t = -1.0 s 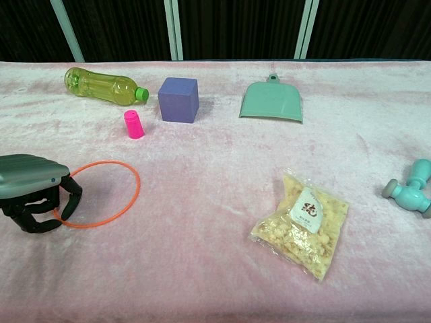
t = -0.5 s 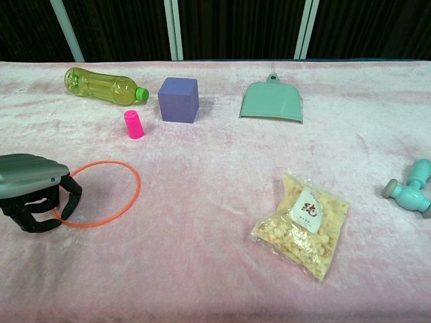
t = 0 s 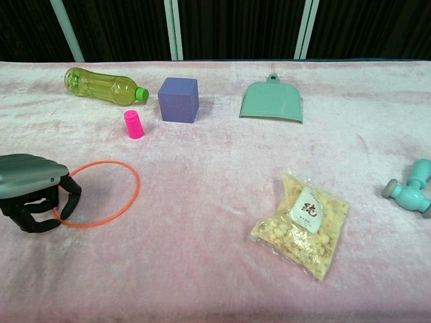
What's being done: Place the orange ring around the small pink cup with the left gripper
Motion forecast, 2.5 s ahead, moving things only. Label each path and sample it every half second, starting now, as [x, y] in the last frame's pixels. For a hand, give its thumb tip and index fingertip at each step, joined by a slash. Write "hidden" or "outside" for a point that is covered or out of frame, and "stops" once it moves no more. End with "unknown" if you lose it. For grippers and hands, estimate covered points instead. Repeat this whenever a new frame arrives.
orange ring: [96, 194] [98, 188] [111, 138] [125, 111] [130, 115] [129, 130]
left robot hand: [59, 221]/[63, 218] [61, 215]/[65, 212] [76, 166]/[81, 162] [96, 137]/[99, 133] [106, 139]/[109, 135] [102, 160]/[109, 149]

